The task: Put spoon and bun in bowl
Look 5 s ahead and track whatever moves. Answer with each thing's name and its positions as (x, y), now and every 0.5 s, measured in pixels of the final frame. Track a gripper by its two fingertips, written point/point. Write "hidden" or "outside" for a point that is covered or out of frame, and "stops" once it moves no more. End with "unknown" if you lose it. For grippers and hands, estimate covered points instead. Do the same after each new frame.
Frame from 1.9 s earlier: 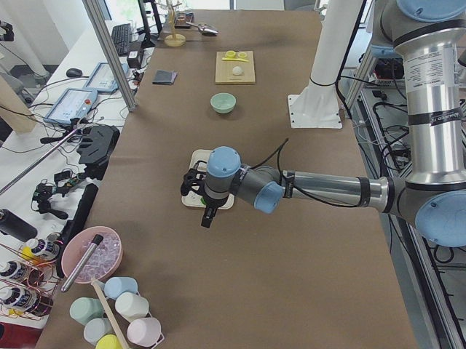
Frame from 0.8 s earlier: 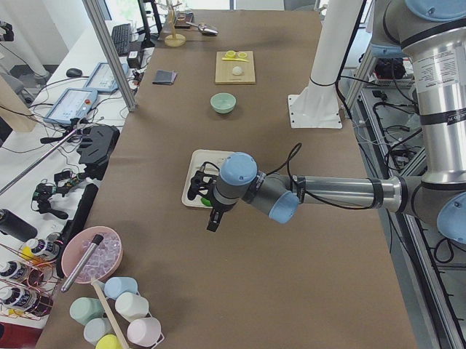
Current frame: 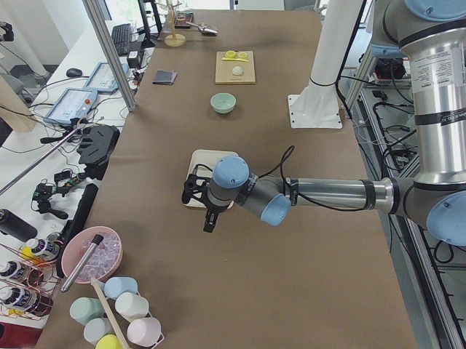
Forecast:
white spoon: (213, 169) (213, 169) (213, 169) (213, 169) (213, 169) (213, 169) (213, 169) (216, 152) (221, 125) (223, 104) (222, 97)
robot's left gripper: (206, 222)/(212, 198) (204, 200)/(209, 180) (207, 177)/(212, 161) (212, 164)/(217, 152) (211, 167)/(217, 157) (208, 169)/(214, 160) (208, 169)/(211, 164) (210, 161)/(211, 159) (213, 130)/(213, 128) (222, 104)/(222, 102) (215, 98)/(215, 96)
robot's right gripper: (237, 3)/outside (236, 9)/(233, 3) (235, 26)/(233, 19) (239, 43)/(236, 36) (242, 47)/(239, 40) (243, 48)/(239, 40) (243, 48)/(239, 40) (242, 49)/(239, 41) (244, 58)/(241, 50) (242, 66)/(238, 58) (241, 68)/(237, 60)

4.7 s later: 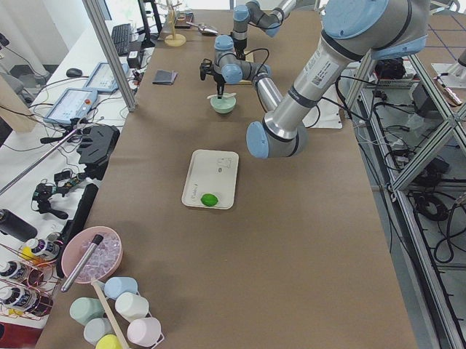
white spoon: (223, 96) (221, 99) (219, 101) stops
white bun: hidden hidden hidden hidden hidden (229, 92) (228, 95) (227, 101) (226, 105) stops
robot's left gripper: (219, 98)/(220, 96) (214, 100)/(214, 98) (213, 102)/(213, 93) (209, 101)/(209, 88) (199, 116)/(202, 101) (195, 148)/(201, 131) (195, 152)/(201, 135) (195, 154)/(201, 138) (183, 174)/(192, 157) (185, 222)/(199, 203) (214, 259)/(225, 235)
robot's right gripper: (241, 67)/(238, 59) (241, 69)/(238, 61) (240, 71)/(238, 65) (238, 71)/(236, 68) (232, 71)/(232, 69) (230, 88)/(230, 87) (230, 97)/(230, 94) (227, 85)/(228, 78) (221, 58)/(221, 49) (223, 26)/(220, 18) (233, 11)/(229, 5)

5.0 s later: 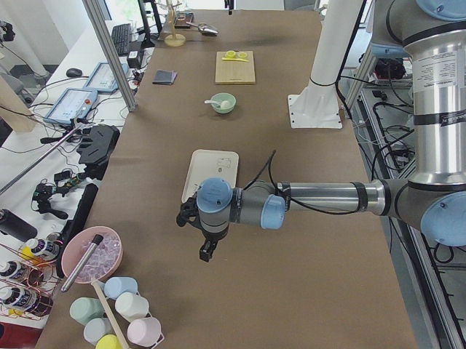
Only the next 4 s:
robot's left gripper: (214, 259)/(225, 235) (215, 262)/(226, 237) (208, 250)/(215, 224) (218, 252)/(222, 224) (221, 255)/(225, 227) (221, 257)/(227, 230) (221, 257)/(227, 230) (221, 258)/(227, 231) (223, 262)/(228, 235)
robot's right gripper: (233, 11)/(229, 5) (237, 10)/(233, 4) (239, 10)/(236, 4) stops

